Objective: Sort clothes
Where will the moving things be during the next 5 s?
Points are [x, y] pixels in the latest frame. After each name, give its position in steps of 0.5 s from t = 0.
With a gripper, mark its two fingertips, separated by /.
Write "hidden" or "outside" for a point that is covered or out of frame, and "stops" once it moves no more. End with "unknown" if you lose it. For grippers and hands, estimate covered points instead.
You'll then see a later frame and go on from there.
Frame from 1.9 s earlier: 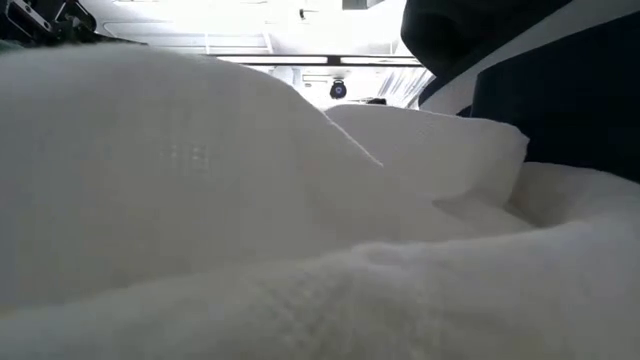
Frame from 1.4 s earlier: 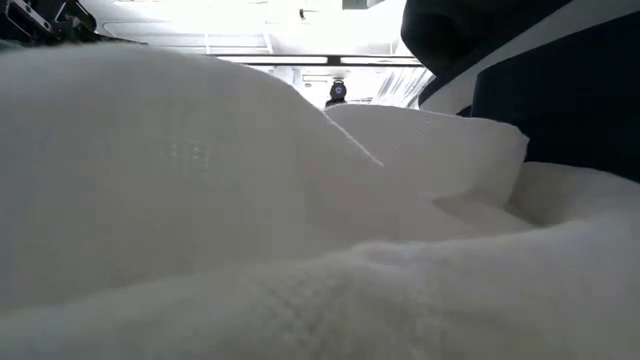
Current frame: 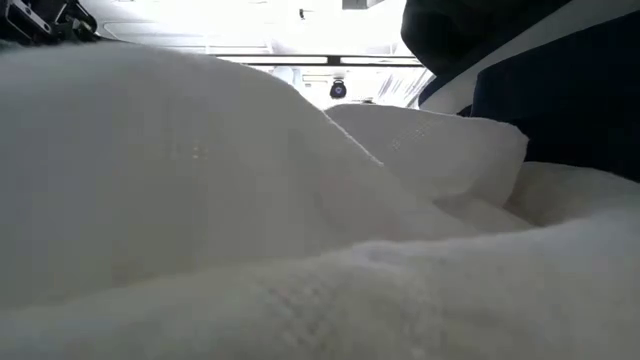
dark green cloth: hidden hidden hidden [270, 55] hidden hidden [406, 48] [449, 61] stops
white lace garment: [295, 220] [293, 221] [290, 222] [288, 223] [288, 223] [288, 223] [288, 223] [285, 223] [280, 222] stops

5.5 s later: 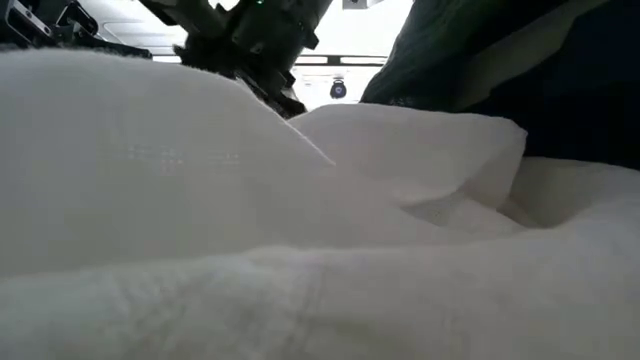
dark green cloth: [450, 65] [450, 65] [450, 65] [450, 65] [450, 65] [449, 65] [446, 64] [446, 52] [445, 41] [460, 56] [494, 85]
small cream cloth: hidden [192, 1] [246, 27] hidden hidden hidden hidden hidden hidden hidden hidden
pale pink garment: hidden hidden hidden hidden hidden hidden hidden hidden hidden [299, 82] [313, 126]
white lace garment: [278, 222] [278, 222] [278, 222] [278, 222] [278, 222] [278, 222] [276, 217] [263, 181] [220, 163] [163, 187] [190, 220]
right gripper: [195, 140]/[202, 146] outside [264, 0]/[270, 4] [235, 42]/[249, 53] [244, 20]/[262, 32] [326, 155]/[364, 164] [335, 180]/[353, 182] [335, 100]/[342, 103] [335, 25]/[342, 28] outside [259, 3]/[267, 9]

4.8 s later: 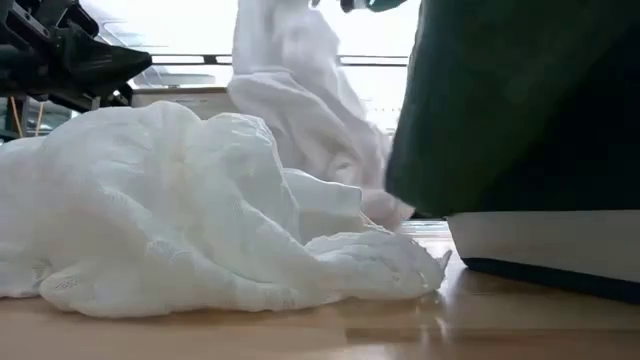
pale pink garment: [312, 122] [316, 134] [318, 142] [318, 142] [318, 142] [316, 138] [317, 115] [280, 79] [223, 73] [225, 119] [225, 127]
right gripper: [270, 0]/[277, 0] [236, 9]/[248, 27] [239, 33]/[256, 60] [297, 81]/[323, 100] [356, 129]/[389, 140] [353, 135]/[378, 142] [345, 67]/[358, 73] [341, 27]/[346, 32] outside [245, 82]/[251, 88] [251, 94]/[257, 99]

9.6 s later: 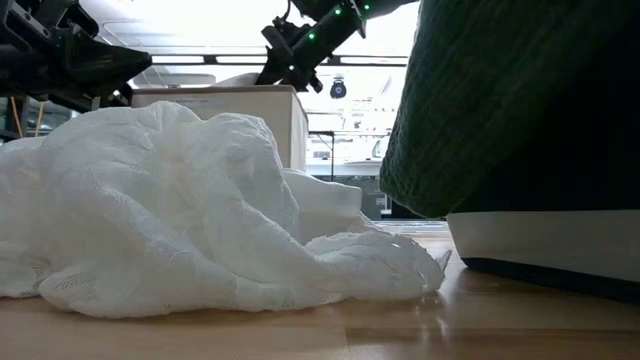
white lace garment: [190, 220] [190, 220] [190, 220] [190, 220] [190, 220] [187, 226] [183, 230] [173, 150] [166, 36] [249, 36] [235, 50]
right gripper: [246, 94]/[254, 100] [250, 87]/[266, 99] [270, 26]/[278, 51] outside [156, 62]/[175, 97] [185, 154]/[208, 171] [213, 215]/[226, 219] [210, 71]/[219, 74] outside outside [228, 0]/[235, 0]

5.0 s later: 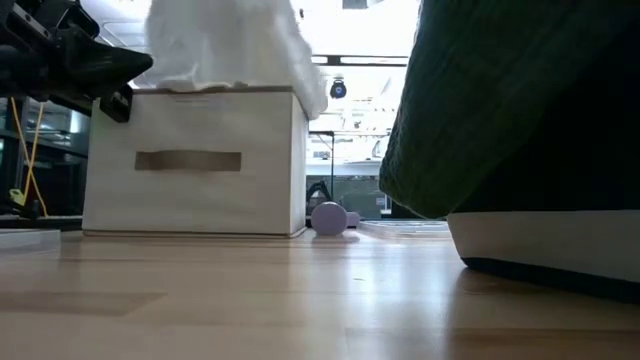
white lace garment: [235, 50] [200, 78] hidden hidden hidden hidden hidden hidden hidden hidden hidden
right gripper: [228, 0]/[235, 0] [221, 58]/[231, 65] [233, 113]/[258, 126] [247, 67]/[273, 83] [302, 14]/[316, 38] outside outside outside outside outside outside

